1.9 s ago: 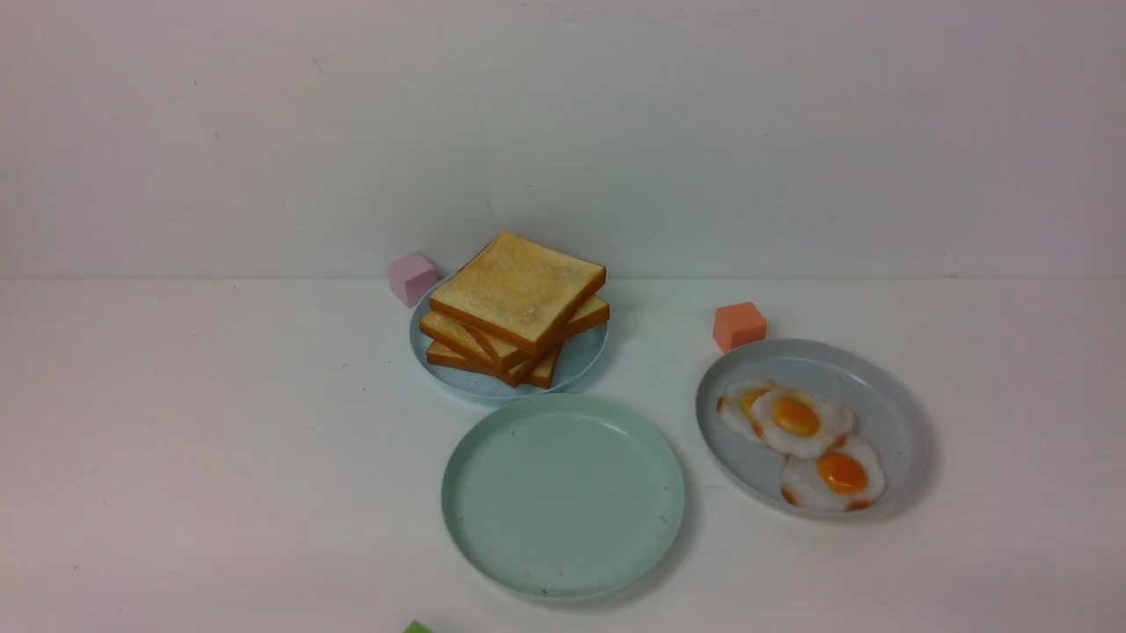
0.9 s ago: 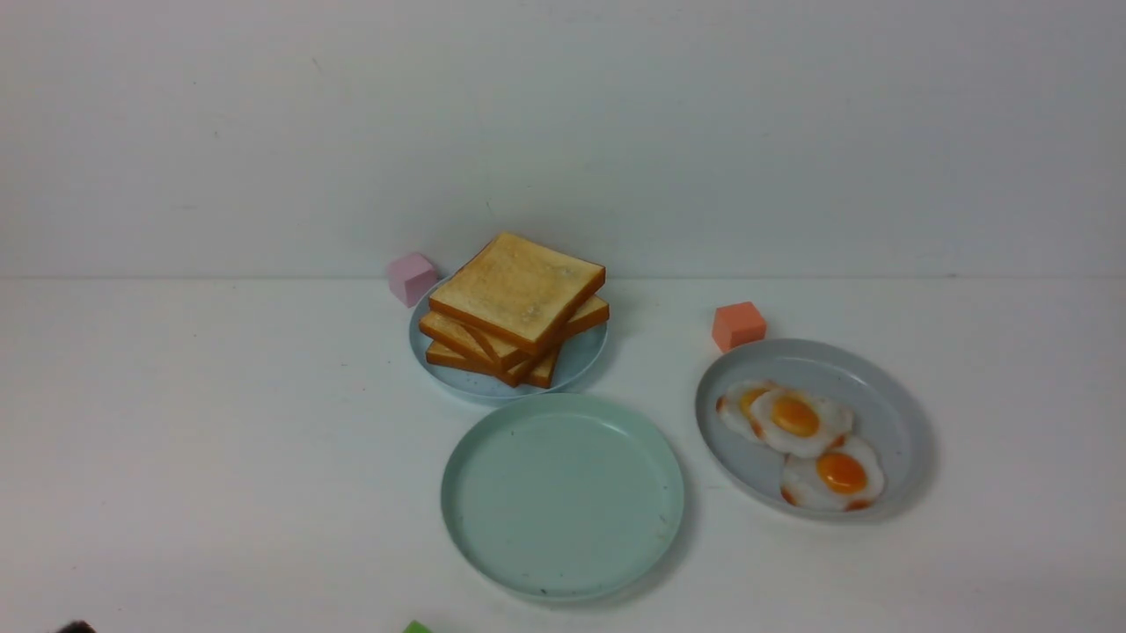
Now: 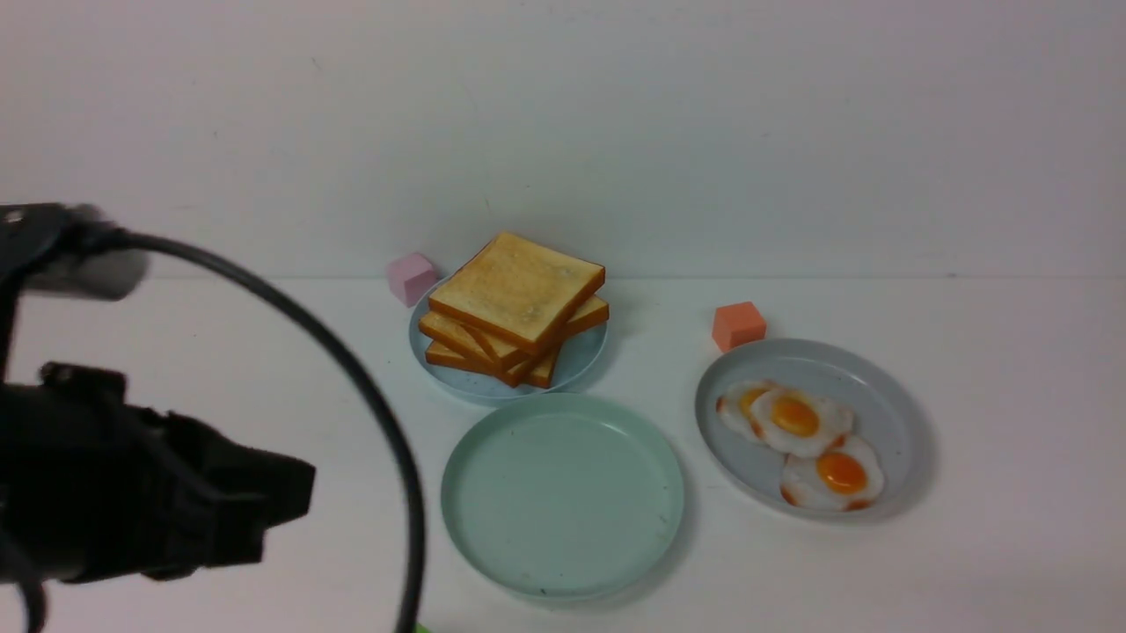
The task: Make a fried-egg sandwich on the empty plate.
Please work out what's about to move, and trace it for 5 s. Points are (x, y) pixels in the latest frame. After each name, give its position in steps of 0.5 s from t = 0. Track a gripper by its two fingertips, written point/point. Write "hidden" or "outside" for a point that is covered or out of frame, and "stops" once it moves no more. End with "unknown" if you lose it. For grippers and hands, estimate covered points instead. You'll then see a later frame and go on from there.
toast slice: (517, 290) (517, 290) (517, 290) (517, 290) (517, 291) (517, 293) (503, 267) (477, 220) (511, 316) (546, 413) (567, 475)
robot's left gripper: (284, 479)/(299, 483) (345, 494)/(345, 494) (419, 419)/(419, 419) (531, 408)/(531, 408) (531, 284)/(552, 293) (532, 303)/(577, 325) (545, 314)/(552, 318) (509, 217)/(516, 221) (544, 481)/(549, 488) (587, 486)/(592, 493) (571, 441)/(611, 494)

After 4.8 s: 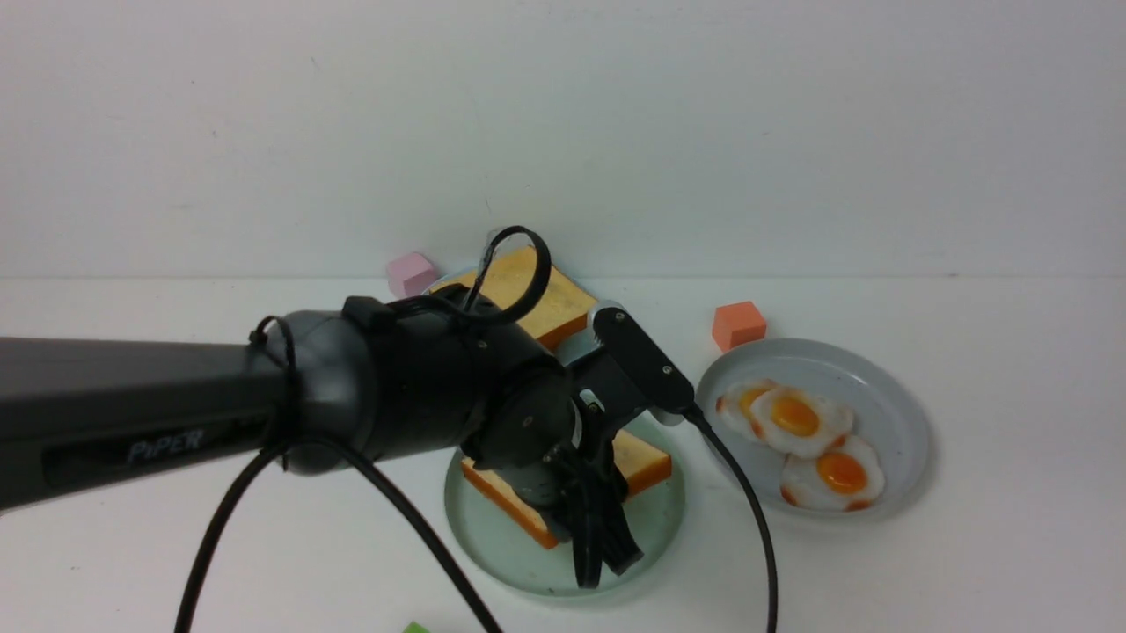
toast slice: (566, 471) (568, 481) (569, 492) (570, 498) (570, 498) (570, 498) (570, 498) (570, 498) (570, 498) (577, 501) (581, 503)
fried egg: (800, 422) (800, 422) (800, 422) (800, 422) (802, 422) (811, 413) (762, 413) (612, 447) (579, 436) (579, 461) (578, 481)
robot's left gripper: (578, 480)/(599, 509) (529, 311)/(566, 335) outside outside outside outside outside (35, 584)/(35, 585) stops
robot's right gripper: outside (972, 492)/(1015, 461) (802, 468)/(861, 422) (762, 455)/(810, 390) (768, 463)/(800, 406) (803, 417)/(808, 407) (826, 366)/(832, 356) (610, 430)/(619, 419) (571, 423)/(578, 412) (576, 444)/(586, 431) (540, 493)/(609, 419)

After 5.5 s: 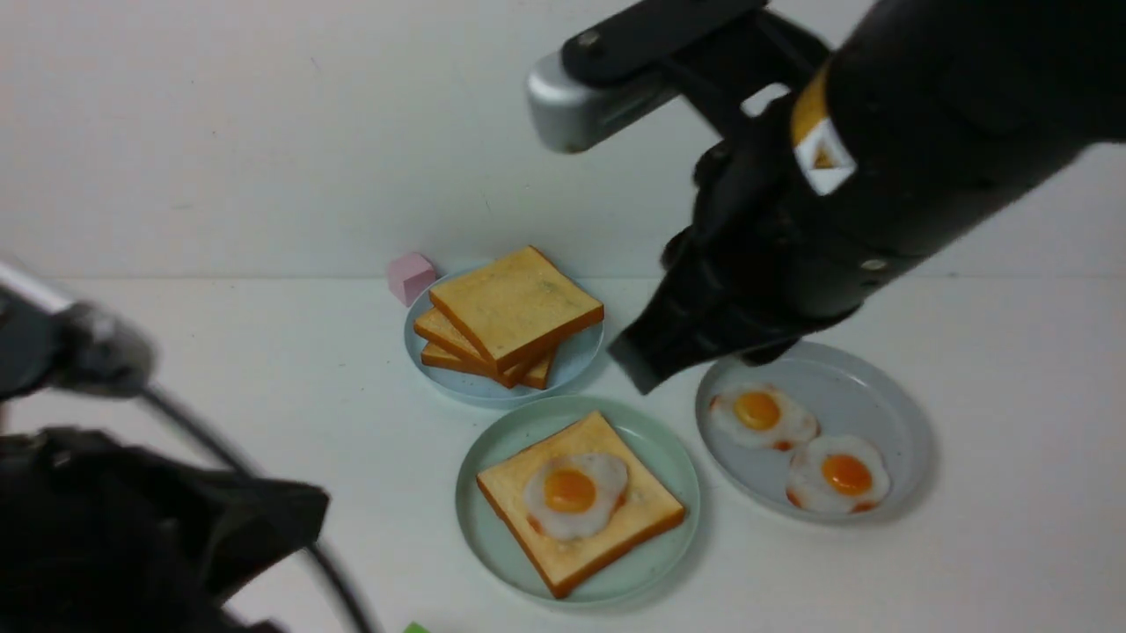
toast slice: (517, 308) (517, 308) (517, 308) (517, 306) (517, 303) (544, 358) (578, 428) (602, 484) (590, 476) (587, 477) (586, 486)
robot's left gripper: (301, 513)/(301, 513) (506, 357)/(506, 357) (522, 315)/(524, 316) (514, 329)/(545, 360) (524, 339)/(527, 343) (495, 244)/(499, 248) (556, 488)/(560, 494) (600, 531)/(603, 537) (590, 503)/(593, 509) (589, 523)/(594, 531) (573, 501)/(603, 550)
robot's right gripper: (683, 335)/(704, 317) (991, 401)/(992, 400) outside outside outside outside outside outside stops

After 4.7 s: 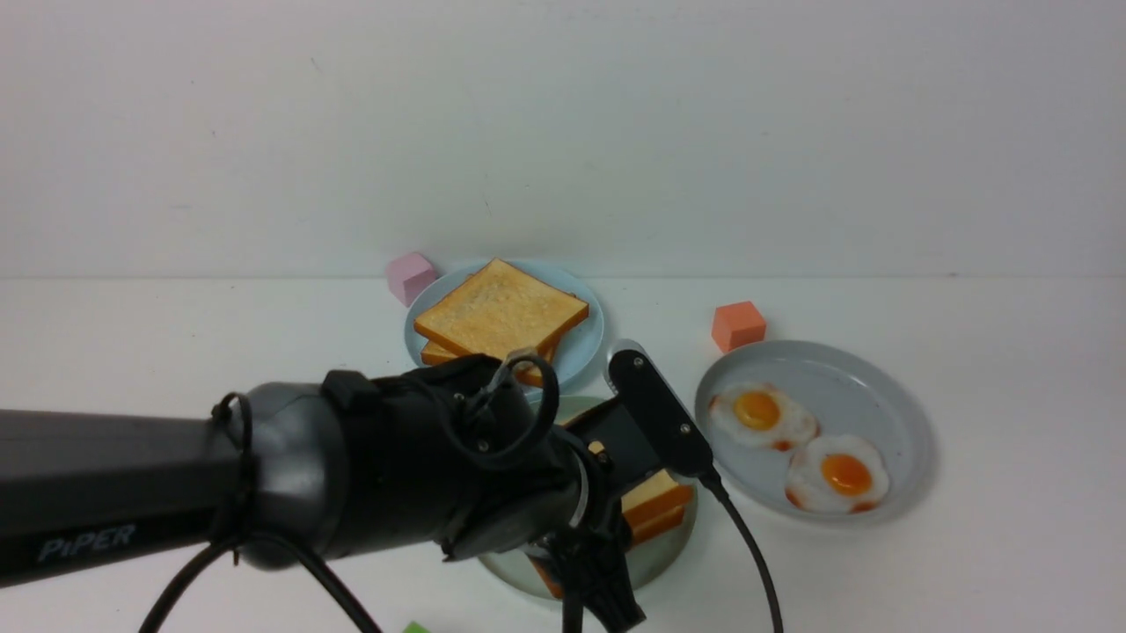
robot's left gripper: (584, 514)/(600, 542) (583, 444)/(621, 489) (257, 418)/(257, 418) outside outside outside outside outside (51, 526)/(57, 528) outside outside

